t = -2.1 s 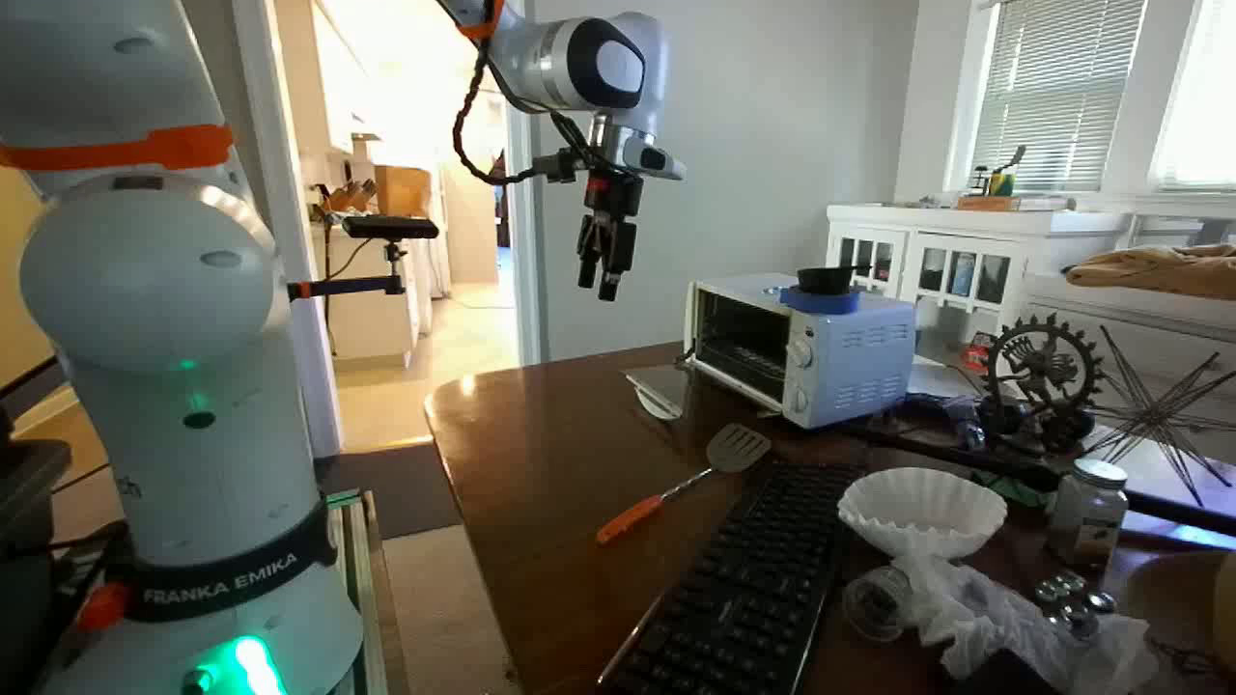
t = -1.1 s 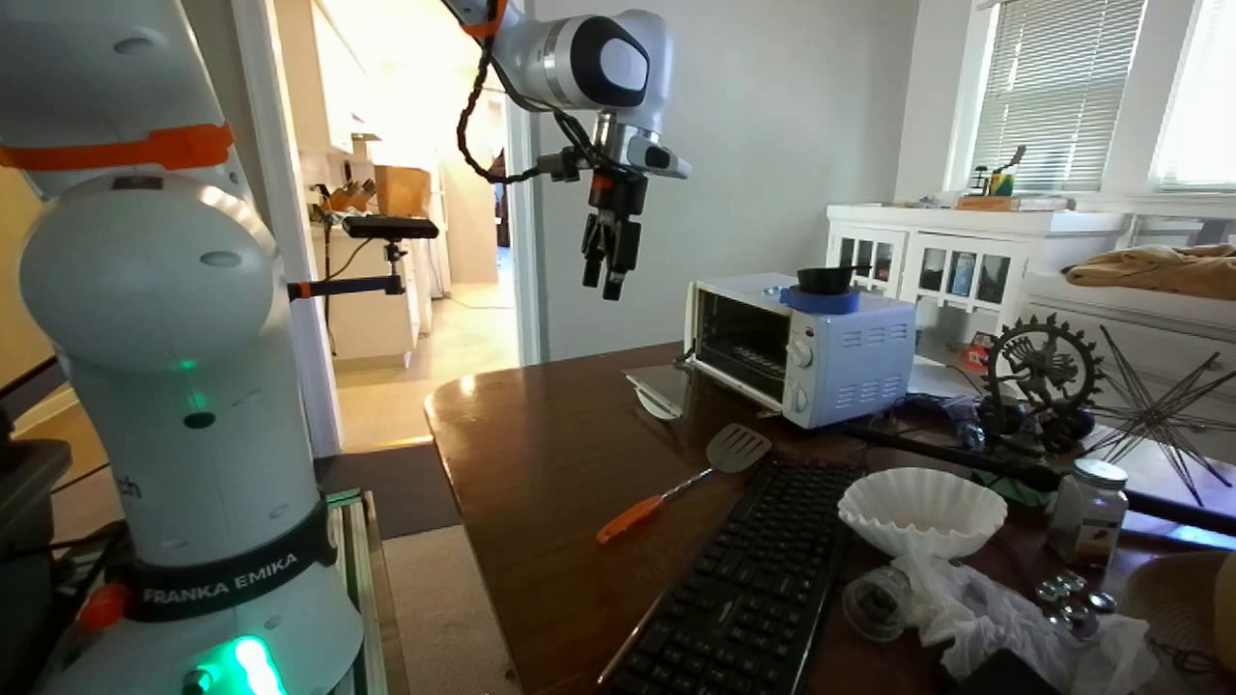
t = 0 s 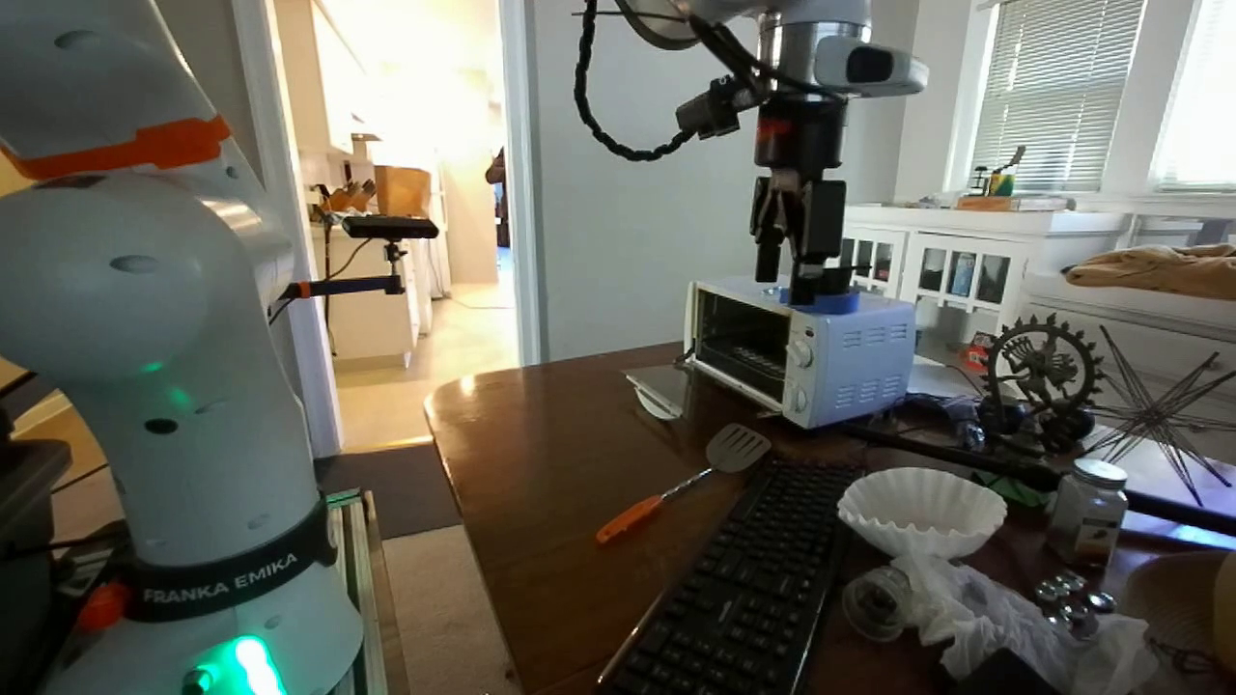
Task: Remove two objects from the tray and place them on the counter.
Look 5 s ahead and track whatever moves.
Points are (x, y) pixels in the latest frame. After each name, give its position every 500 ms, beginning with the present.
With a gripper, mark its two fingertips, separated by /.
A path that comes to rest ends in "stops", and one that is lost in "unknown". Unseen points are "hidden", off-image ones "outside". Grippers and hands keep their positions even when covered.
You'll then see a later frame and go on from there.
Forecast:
gripper: (800, 304)/(766, 284) (898, 329)/(840, 312) (910, 346)/(852, 324) (998, 355)/(907, 329) (1043, 475)/(925, 411) (1142, 552)/(978, 464) (1136, 593)/(961, 502) (1138, 640)/(954, 537) (1145, 651)/(959, 545) (1110, 686)/(932, 578) outside/(945, 681)

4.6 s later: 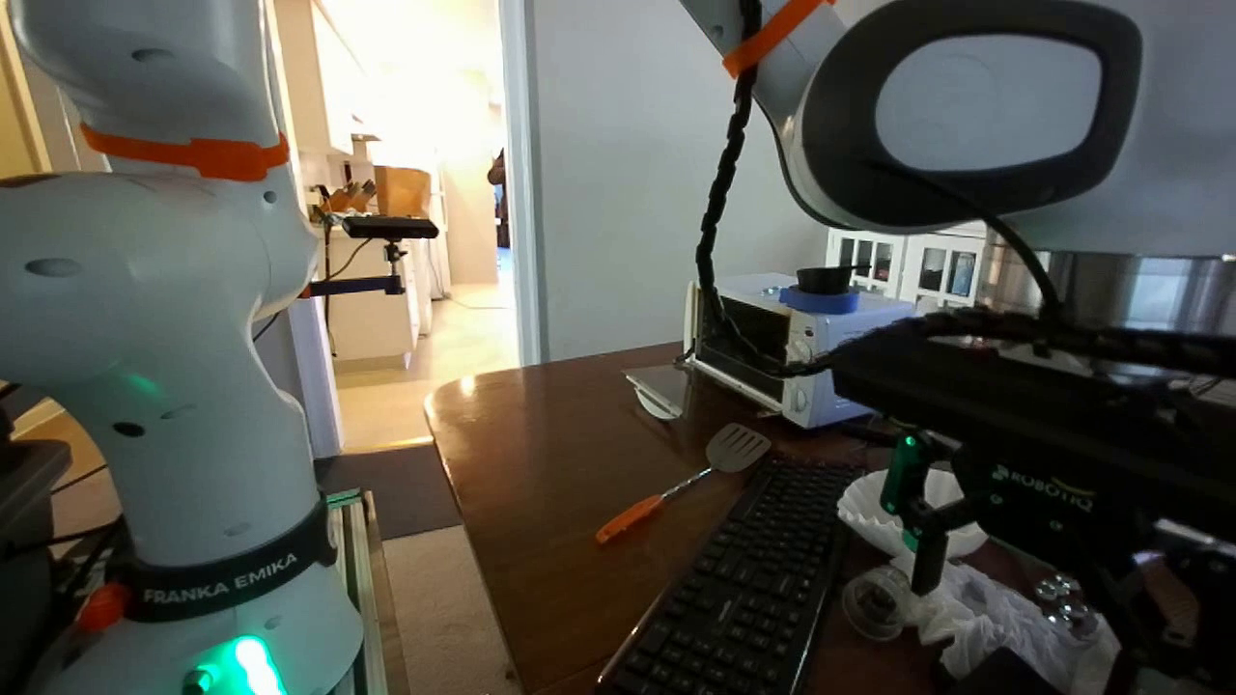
gripper: outside/(929, 595) outside outside outside outside outside outside outside outside outside (975, 671)/(963, 664)

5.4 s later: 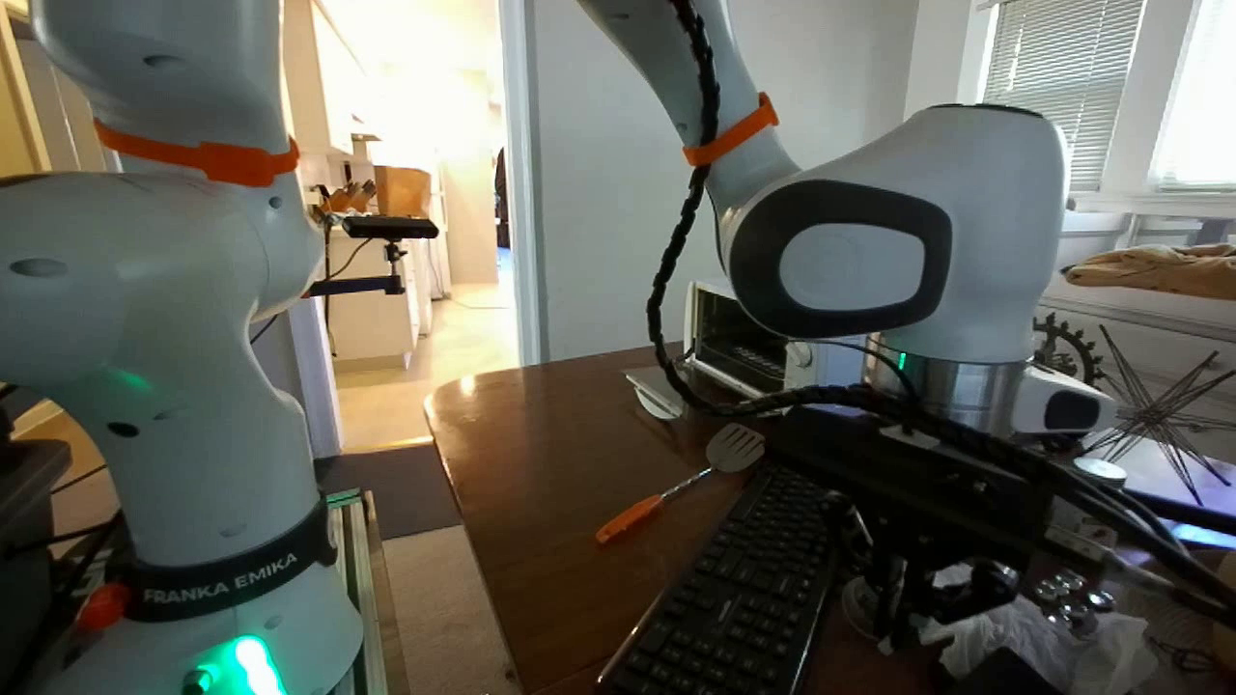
small pale translucent piece: (886, 645) (857, 650) (856, 675) stops
gripper: (895, 640)/(886, 634) (864, 642)/(855, 637) (866, 667)/(857, 662) (867, 679)/(858, 674) outside/(842, 668) outside/(840, 629) outside/(895, 654) outside/(912, 680) outside/(926, 650) outside/(977, 646) outside/(1002, 632)

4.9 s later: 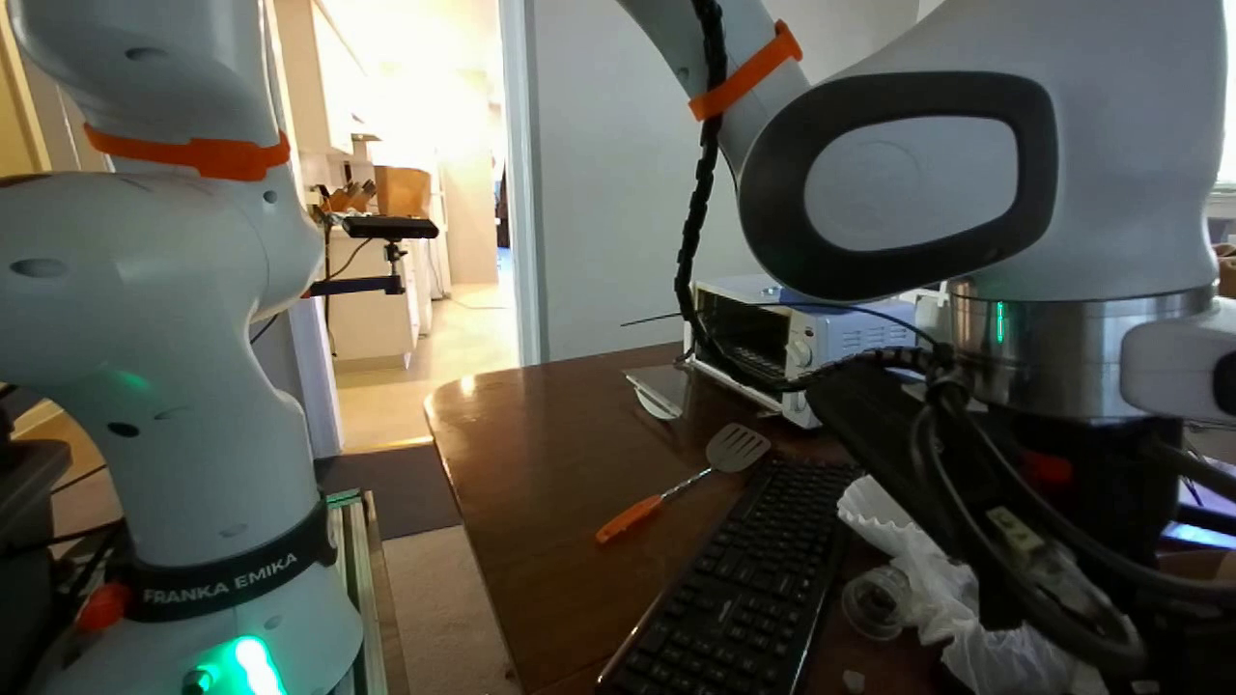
gripper: outside/(1002, 632) outside/(999, 656) outside/(977, 682) outside outside outside outside outside outside outside outside

